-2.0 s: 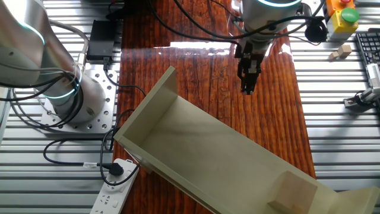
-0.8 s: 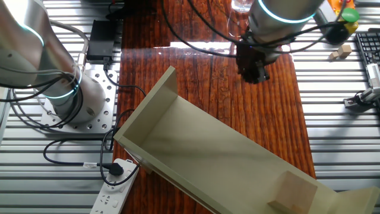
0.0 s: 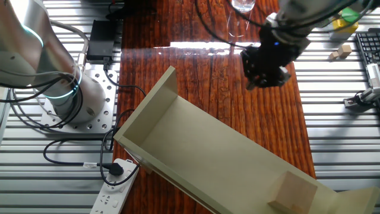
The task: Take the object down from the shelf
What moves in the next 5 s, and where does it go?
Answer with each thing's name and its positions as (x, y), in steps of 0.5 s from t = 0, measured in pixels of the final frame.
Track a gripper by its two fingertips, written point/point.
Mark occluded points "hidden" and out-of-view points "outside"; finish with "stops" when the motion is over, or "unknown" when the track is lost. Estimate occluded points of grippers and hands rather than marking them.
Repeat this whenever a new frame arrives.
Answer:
gripper: (250, 88)/(250, 88) (263, 104)/(263, 104) (275, 103)/(275, 103) (279, 97)/(279, 97) (278, 97)/(278, 97) (282, 114)/(284, 114) (290, 138)/(307, 143) (278, 158)/(317, 167) (276, 160)/(316, 170) (279, 159)/(319, 169) (280, 155)/(319, 173)

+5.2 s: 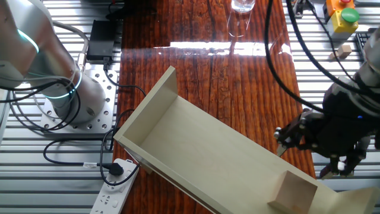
wooden cube: (292, 196) (292, 197) (292, 197) (292, 197) (292, 197) (292, 197) (292, 197) (292, 197) (292, 197) (292, 195) (291, 183)
gripper: (281, 153)/(319, 174) (280, 159)/(317, 184) (286, 166)/(315, 182) (281, 162)/(321, 180) (280, 162)/(320, 179) (284, 160)/(324, 179) (285, 167)/(325, 185) (283, 174)/(323, 193) (280, 181)/(320, 202) (281, 180)/(317, 204) (282, 170)/(308, 188)

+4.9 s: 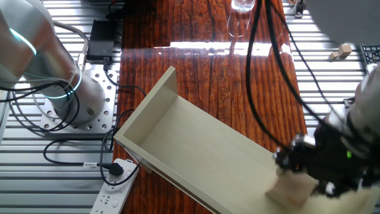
wooden cube: (291, 189) (292, 157) (295, 112) (289, 101) (289, 105) (290, 106) (290, 106) (289, 105) (284, 99) (269, 87) (260, 90)
gripper: (281, 175)/(308, 193) (284, 137)/(309, 156) (289, 101)/(311, 119) (284, 87)/(302, 106) (286, 92)/(303, 110) (285, 92)/(303, 110) (285, 93)/(304, 109) (283, 93)/(303, 109) (279, 85)/(296, 101) (266, 76)/(280, 90) (256, 81)/(268, 94)

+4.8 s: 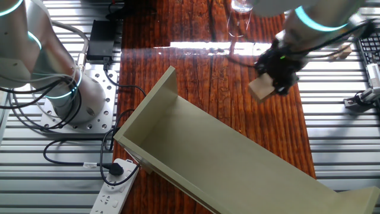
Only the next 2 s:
wooden cube: (262, 88) (257, 93) (256, 95) stops
gripper: (258, 80)/(270, 93) (254, 85)/(266, 98) (252, 86)/(265, 99) (255, 87)/(269, 99) (269, 81)/(281, 93)

